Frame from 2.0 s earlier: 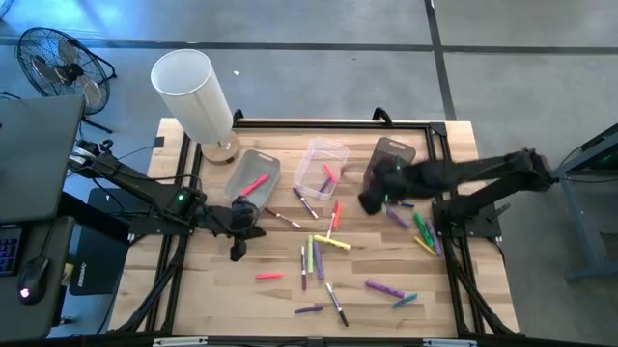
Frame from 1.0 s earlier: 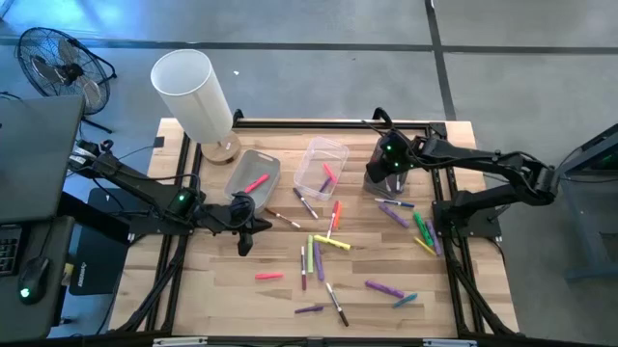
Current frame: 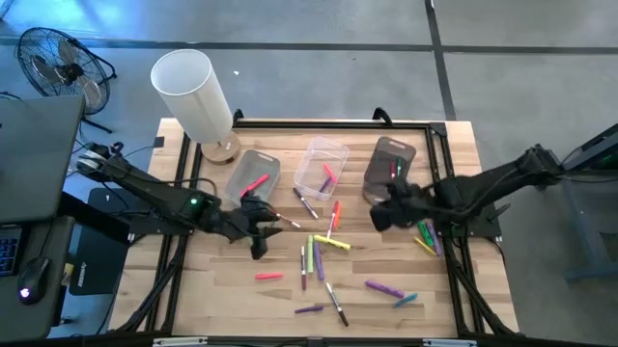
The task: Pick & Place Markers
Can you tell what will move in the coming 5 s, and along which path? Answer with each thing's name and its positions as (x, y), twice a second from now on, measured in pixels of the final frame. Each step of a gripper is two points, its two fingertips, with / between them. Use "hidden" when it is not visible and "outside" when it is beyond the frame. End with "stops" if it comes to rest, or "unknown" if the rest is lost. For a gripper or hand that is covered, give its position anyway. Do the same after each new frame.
yellow highlighter: (332, 242) (332, 242) (332, 242) (332, 242) (332, 242) (331, 237) (325, 211) (270, 181) (258, 189) stops
robot's left gripper: (280, 220)/(283, 229) (322, 241)/(322, 252) (341, 235)/(340, 245) (337, 238)/(335, 248) (332, 241)/(331, 245) (342, 242)/(341, 246) (324, 213)/(324, 216) (272, 183)/(273, 185) (254, 177)/(261, 182) (260, 183)/(267, 189) (256, 222)/(257, 223)
robot's right gripper: (374, 209)/(377, 207) (390, 239)/(390, 239) (397, 250)/(397, 249) (399, 250)/(399, 250) (398, 250)/(398, 250) (394, 247)/(395, 247) (378, 236)/(378, 236) (368, 224)/(368, 224) (365, 219)/(365, 219) (365, 215)/(365, 215) (364, 207)/(364, 207)

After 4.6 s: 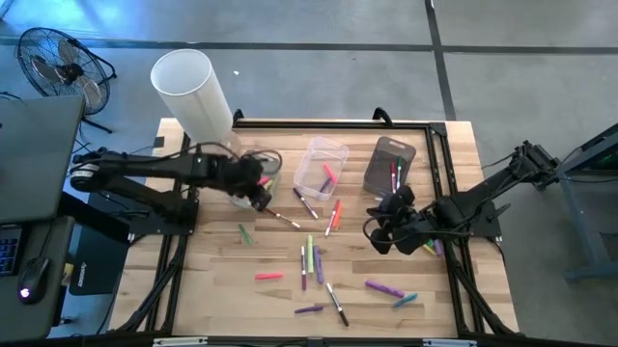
black and white marker: (337, 305) (337, 305) (337, 305) (337, 305) (337, 305) (339, 305) hidden hidden (398, 173) (398, 174) (380, 160)
robot's left gripper: (261, 188)/(267, 194) (255, 225)/(255, 225) (238, 238)/(238, 238) (229, 231)/(229, 231) (228, 230)/(228, 230) (227, 229)/(227, 229) (228, 229)/(228, 229) (231, 228)/(231, 228) (236, 217)/(236, 217) (245, 215)/(245, 220) (238, 230)/(235, 239)
robot's right gripper: (367, 211)/(367, 211) (358, 212)/(358, 212) (334, 240)/(334, 240) (334, 290)/(334, 290) (333, 302)/(340, 298) (337, 295)/(339, 294) (338, 270)/(339, 269) (366, 199)/(367, 198) (390, 158)/(390, 158) (390, 159)/(395, 159) (379, 167)/(383, 167)

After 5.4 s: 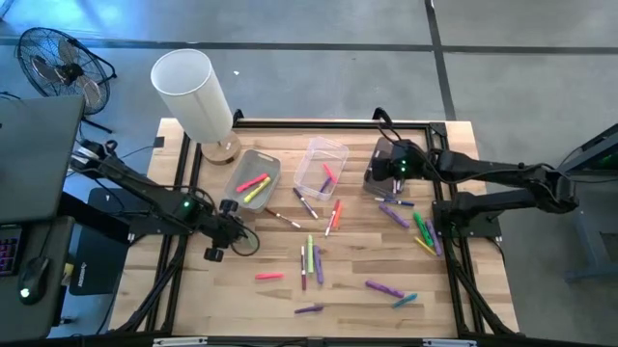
yellow highlighter: (257, 189) (257, 189) (257, 189) (257, 189) (257, 189) (256, 190) (251, 196) hidden hidden (245, 200) (245, 200)
light gray bin: (252, 180) (252, 180) (252, 180) (252, 180) (252, 180) (251, 180) (244, 184) (241, 187) stops
robot's left gripper: (239, 233)/(236, 242) (245, 236)/(242, 244) (252, 234)/(249, 243) (251, 244)/(249, 253) (256, 234)/(253, 243) (256, 231)/(253, 239) (259, 238)/(259, 240) (265, 236)/(265, 238) (276, 224)/(276, 226) (312, 171)/(312, 173) (321, 166)/(324, 172)

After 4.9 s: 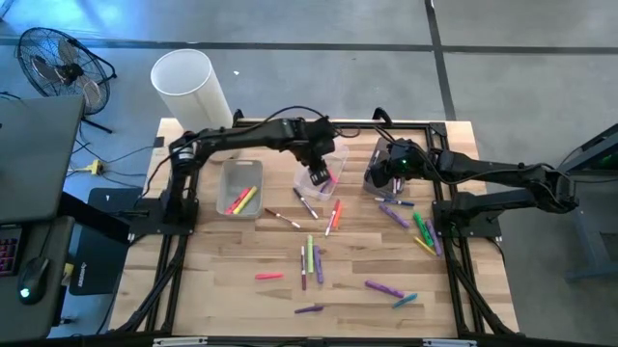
robot's left gripper: (322, 166)/(324, 171) (311, 164)/(315, 171) (289, 198)/(289, 199) (250, 211)/(250, 211) (243, 213)/(243, 213) (241, 220)/(241, 220) (241, 221)/(241, 221) (241, 221)/(241, 221) (241, 220)/(241, 220) (244, 216)/(244, 216) (267, 216)/(267, 216)
robot's right gripper: (372, 167)/(376, 166) (372, 168)/(376, 166) (370, 174)/(373, 173) (350, 175)/(350, 175) (284, 203)/(285, 202) (280, 220)/(283, 214) (292, 229)/(294, 225) (297, 232)/(298, 232) (308, 222)/(309, 221) (364, 188)/(365, 188) (386, 172)/(386, 172)

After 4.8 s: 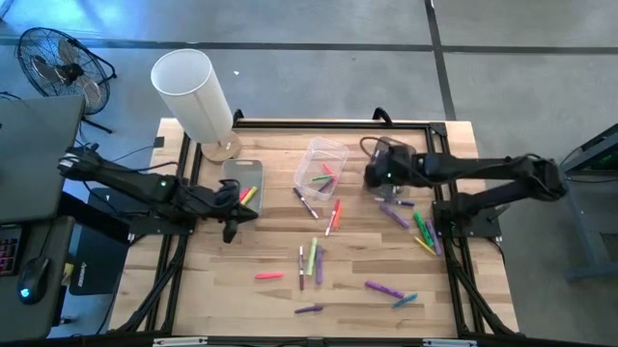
short pink marker: (268, 276) (268, 276) (268, 276) (268, 276) (268, 276) (268, 276) (268, 276) (268, 277) (268, 280) hidden (293, 190)
robot's left gripper: (259, 216)/(259, 216) (275, 213)/(275, 213) (285, 213)/(285, 213) (288, 225)/(288, 225) (273, 258)/(273, 258) (274, 266)/(274, 268) (268, 268)/(269, 279) (265, 271)/(265, 281) (266, 274)/(266, 276) (268, 263)/(269, 265) (295, 193)/(296, 195)

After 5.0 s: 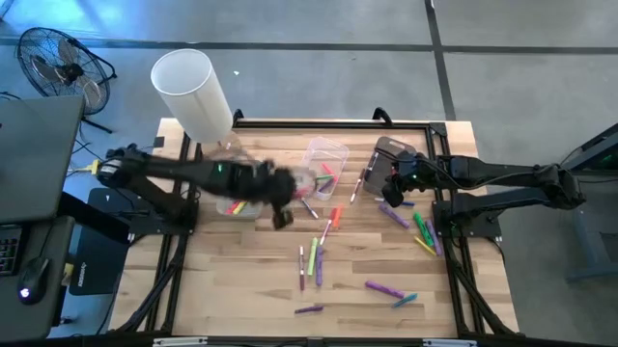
short pink marker: (293, 190) (330, 155) (311, 175) (304, 173) hidden (304, 173) stops
robot's left gripper: (295, 193)/(296, 195) (328, 156)/(329, 157) (326, 162)/(329, 167) (328, 171)/(328, 173) (309, 220)/(309, 220) (270, 214)/(270, 214) (244, 206)/(244, 206) stops
robot's right gripper: (385, 180)/(385, 180) (386, 172)/(386, 172) (386, 172)/(386, 172) (381, 182)/(381, 182) (380, 184)/(380, 184) (366, 179)/(366, 179) (358, 210)/(358, 210) (351, 215)/(351, 215) (346, 204)/(350, 204) (345, 201)/(353, 203) (345, 195)/(352, 196)

